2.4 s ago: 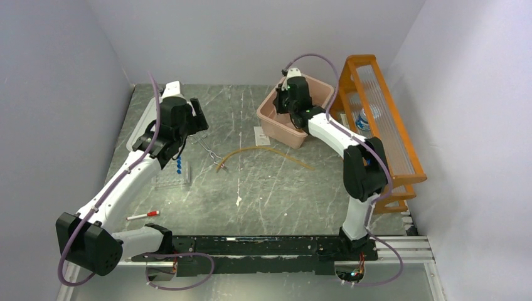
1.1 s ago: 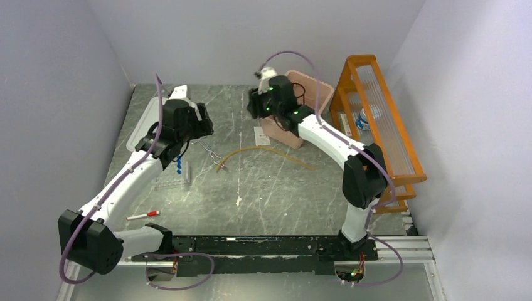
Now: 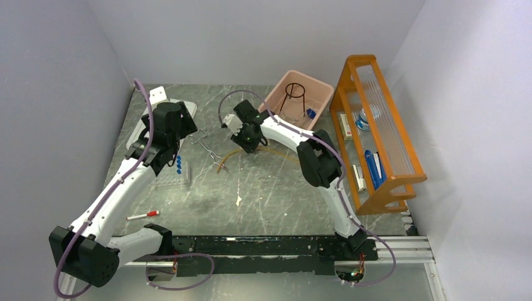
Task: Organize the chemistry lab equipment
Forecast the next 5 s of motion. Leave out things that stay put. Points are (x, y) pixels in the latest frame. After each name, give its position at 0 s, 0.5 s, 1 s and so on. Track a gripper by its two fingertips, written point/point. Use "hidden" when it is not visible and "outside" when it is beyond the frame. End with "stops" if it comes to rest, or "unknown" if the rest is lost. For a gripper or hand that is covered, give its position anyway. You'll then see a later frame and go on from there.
yellow rubber tube: (263, 150) (256, 132) (257, 118) (273, 109) (289, 100) (295, 101) (292, 108) stops
robot's right gripper: (248, 153)/(250, 148) (248, 147)/(248, 147) (250, 88)/(250, 88) (281, 53)/(281, 53) (296, 72)/(296, 72) (303, 98)/(303, 98) (295, 113)/(297, 111) (286, 96)/(297, 92) (235, 118)/(246, 112) (226, 165)/(236, 159) (223, 174)/(230, 170)

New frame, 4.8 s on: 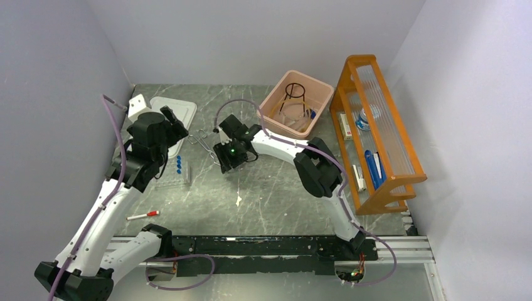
metal crucible tongs: (209, 150) (210, 148) (218, 136) (227, 127) (224, 122) (227, 119) (230, 114) (240, 109) (281, 92) (303, 112) (305, 113)
robot's left gripper: (160, 133)/(180, 122) (158, 134)/(179, 122) (175, 144)/(198, 134) (216, 142)/(231, 135) (230, 140)/(233, 138) (232, 138)/(233, 138) (235, 136)/(235, 136) (230, 132)/(240, 134) (219, 118)/(234, 122) (217, 123)/(232, 126) (215, 125)/(231, 126)
robot's right gripper: (223, 172)/(232, 167) (225, 170)/(226, 169) (233, 164)/(233, 164) (239, 154)/(239, 154) (235, 152)/(235, 152) (236, 139)/(246, 137) (226, 114)/(237, 114) (230, 117)/(231, 117) (284, 90)/(285, 90) (306, 107)/(307, 107) (308, 110)/(308, 110)

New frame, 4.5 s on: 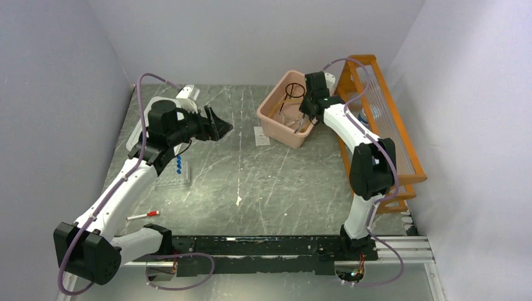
small white packet: (262, 136) (262, 136) (262, 136) (262, 136) (262, 136) (262, 136) (262, 136) (262, 136) hidden hidden (293, 125)
robot's left gripper: (216, 123)/(232, 126) (215, 126)/(231, 127) (214, 127)/(230, 127) (212, 128)/(227, 127) (179, 131)/(197, 122) (161, 136)/(179, 124) (162, 137)/(180, 124) (162, 137)/(180, 124) (161, 137)/(180, 124) (161, 136)/(179, 124) (173, 135)/(194, 126)
robot's right gripper: (306, 109)/(306, 109) (308, 110)/(308, 110) (307, 108)/(311, 110) (302, 96)/(308, 98) (247, 118)/(257, 115) (248, 137)/(257, 133) (253, 138)/(260, 134) (260, 136)/(261, 136) (252, 136)/(252, 136) (249, 105)/(250, 105) (296, 110)/(296, 110)

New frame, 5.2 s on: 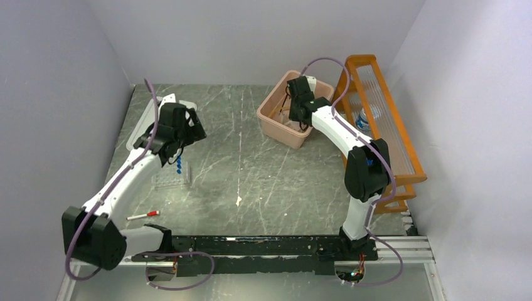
white plastic lid: (161, 126) (161, 126) (161, 126) (168, 127) (190, 130) (203, 132) (204, 133) (205, 133) (208, 132) (210, 126) (216, 113)
robot's left gripper: (180, 139)/(201, 131) (180, 133)/(201, 128) (179, 129)/(197, 125) (188, 129)/(195, 128) (218, 131)/(221, 130) (226, 133)/(231, 133) (229, 133)/(230, 133) (228, 129)/(229, 129) (231, 127)/(232, 127) (232, 122)/(232, 122) (224, 104)/(234, 100)
robot's right gripper: (297, 116)/(298, 116) (292, 110)/(303, 111) (286, 96)/(299, 98) (285, 95)/(297, 96) (283, 96)/(292, 98) (276, 109)/(285, 111) (270, 111)/(278, 112) (241, 139)/(250, 140) (227, 147)/(239, 150) (223, 142)/(226, 144) (224, 128)/(225, 129)

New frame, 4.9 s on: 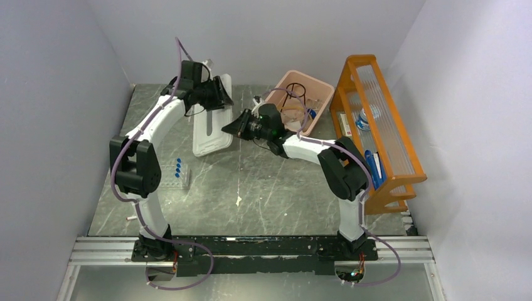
yellow rubber tube: (290, 111) (290, 111) (290, 111) (290, 111) (290, 111) (285, 116) (276, 128) (268, 138) hidden hidden hidden
small white packet: (293, 126) (293, 126) (293, 126) (293, 126) (293, 126) (288, 131) (279, 142) (271, 151) (271, 151) hidden hidden
white plastic lid: (211, 116) (249, 89) (287, 61) (312, 46) (308, 55) (302, 67) (288, 87) (276, 106) (271, 119) (271, 127) (269, 128)
pink plastic bin: (295, 109) (295, 109) (295, 109) (295, 109) (294, 110) (288, 114) (277, 124) (267, 133) stops
robot's left gripper: (225, 106)/(234, 103) (211, 83)/(223, 78) (216, 89)/(227, 85) (254, 114)/(265, 111) (260, 111)/(264, 110) (255, 117)/(258, 117) (236, 141)/(239, 140) (225, 130)/(235, 128) (225, 127)/(239, 123) (229, 128)/(242, 124) (234, 129)/(246, 125)
robot's right gripper: (224, 130)/(225, 130) (236, 105)/(238, 105) (284, 78)/(286, 78) (313, 74)/(314, 76) (310, 85)/(311, 86) (309, 86)/(310, 87) (297, 103)/(298, 104) (291, 120)/(292, 122) (289, 130)/(290, 134) (292, 130)/(301, 142) (291, 146)/(297, 150)

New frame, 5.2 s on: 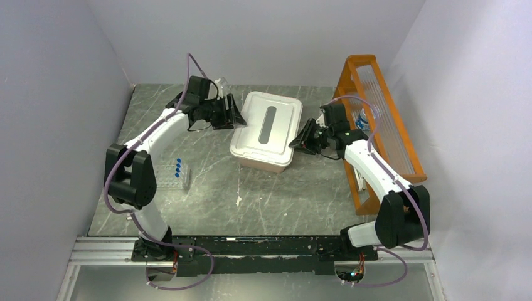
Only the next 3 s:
white plastic lid: (267, 126) (266, 123) (259, 115) (252, 107) stops
pink plastic bin: (267, 133) (266, 133) (259, 124) (252, 116) stops
robot's left gripper: (235, 127)/(246, 124) (234, 126)/(245, 123) (237, 121)/(243, 120) (228, 107)/(234, 106) (211, 96)/(231, 94) (171, 124)/(193, 121) (120, 163)/(150, 156)
robot's right gripper: (290, 145)/(294, 148) (288, 139)/(296, 143) (286, 131)/(291, 133) (274, 113)/(279, 116) (274, 101)/(295, 108) (314, 122)/(339, 131) (340, 132)/(367, 141)

